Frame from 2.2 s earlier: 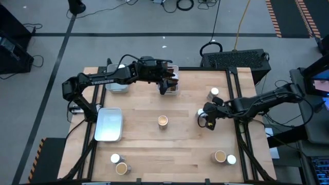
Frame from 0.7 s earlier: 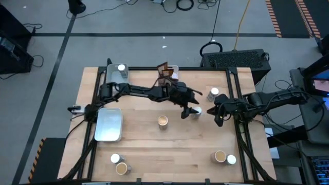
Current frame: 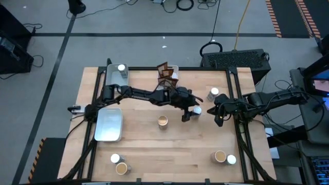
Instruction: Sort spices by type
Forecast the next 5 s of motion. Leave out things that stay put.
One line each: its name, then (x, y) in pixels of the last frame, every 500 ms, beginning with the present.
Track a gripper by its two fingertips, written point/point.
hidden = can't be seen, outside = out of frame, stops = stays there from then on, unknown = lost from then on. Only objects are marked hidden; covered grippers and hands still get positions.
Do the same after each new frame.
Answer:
white-capped spice bottle: (196, 113) (196, 113) (196, 113) (196, 112) (183, 97) (167, 78) (151, 59) (136, 62) (122, 70) (116, 73) (117, 74)
robot's left gripper: (200, 105)/(199, 114) (200, 106)/(200, 116) (199, 106)/(199, 115) (199, 107)/(199, 114) (199, 102)/(200, 109) (189, 72)/(193, 78) (157, 53)/(162, 58) (123, 54)/(129, 56) (112, 65)/(119, 66) stops

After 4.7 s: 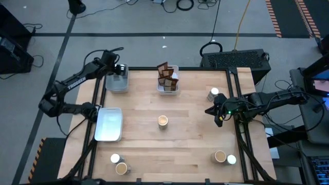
white-capped spice bottle: (117, 73) (117, 74) (117, 75) (117, 78) (117, 81) (118, 82) (118, 82) stops
white-capped spice bottle: (123, 71) (123, 71) (123, 71) (123, 71) (125, 73) (126, 75) stops
robot's left gripper: (113, 67)/(119, 68) (113, 64)/(119, 65) (113, 63)/(119, 64) (113, 63)/(121, 65) (114, 64)/(122, 65) (113, 60)/(121, 62) (115, 74)/(123, 77) (114, 82)/(122, 85) (114, 87)/(122, 90) (115, 88)/(121, 90) (114, 87)/(119, 89)

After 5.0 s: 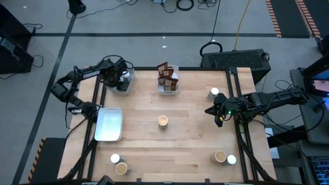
white-capped spice bottle: (120, 80) (119, 75) (121, 69) (128, 68) (135, 71) (142, 76) (152, 86) (158, 92) stops
robot's left gripper: (114, 87)/(119, 89) (112, 79)/(117, 81) (112, 73)/(118, 75) (122, 72)/(126, 74) (127, 76)/(132, 78) (134, 80)/(138, 82) (145, 91)/(148, 93) (151, 95)/(155, 98) stops
robot's right gripper: (205, 112)/(205, 112) (205, 112)/(205, 112) (203, 111)/(203, 111) (201, 107)/(201, 107) (199, 105)/(199, 105) (190, 100)/(190, 96) (178, 94)/(179, 86) (169, 95)/(169, 87) (166, 98)/(165, 91) (165, 96)/(164, 90) (165, 96)/(163, 89)

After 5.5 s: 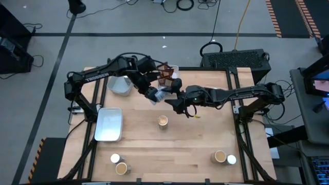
white-capped spice bottle: (159, 96) (160, 98) (160, 98) (161, 98) (161, 101) (161, 96) (162, 81) (162, 78) stops
robot's left gripper: (153, 98)/(156, 101) (153, 99)/(156, 102) (153, 99)/(156, 102) (154, 95)/(157, 98) (153, 88)/(155, 91) (148, 76)/(149, 83) (150, 64)/(149, 73) (156, 67)/(155, 76) (162, 71)/(161, 80) stops
robot's right gripper: (164, 100)/(162, 90) (163, 100)/(161, 91) (163, 99)/(161, 93) (163, 99)/(162, 94) (163, 101)/(162, 96) (163, 98)/(162, 92) (163, 85)/(163, 78) stops

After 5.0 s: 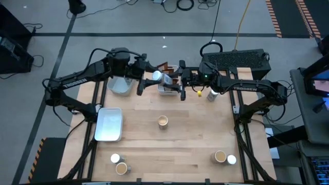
white-capped spice bottle: (162, 79) (163, 77) (155, 74) (135, 71) (121, 66) (123, 69) (123, 76) (124, 80) stops
robot's left gripper: (162, 72)/(161, 82) (162, 71)/(162, 80) (159, 68)/(159, 77) (137, 69)/(137, 77) (123, 60)/(124, 67) (123, 63)/(123, 70) (122, 73)/(122, 79) (125, 79)/(124, 85) (130, 77)/(129, 82) stops
robot's right gripper: (164, 84)/(164, 77) (164, 83)/(164, 76) (166, 80)/(168, 68) (173, 81)/(175, 68) (173, 82)/(175, 69) (173, 83)/(176, 71) (174, 85)/(176, 73) stops

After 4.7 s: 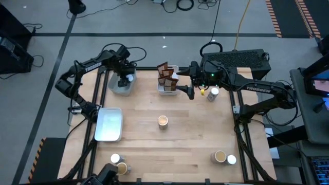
robot's left gripper: (130, 77)/(130, 83) (127, 76)/(127, 83) (126, 75)/(126, 83) (124, 74)/(125, 82) (123, 74)/(125, 81) (124, 75)/(125, 81) (121, 75)/(123, 78) (120, 76)/(124, 78) (122, 75)/(126, 76) (123, 75)/(126, 77) (128, 78)/(128, 82)

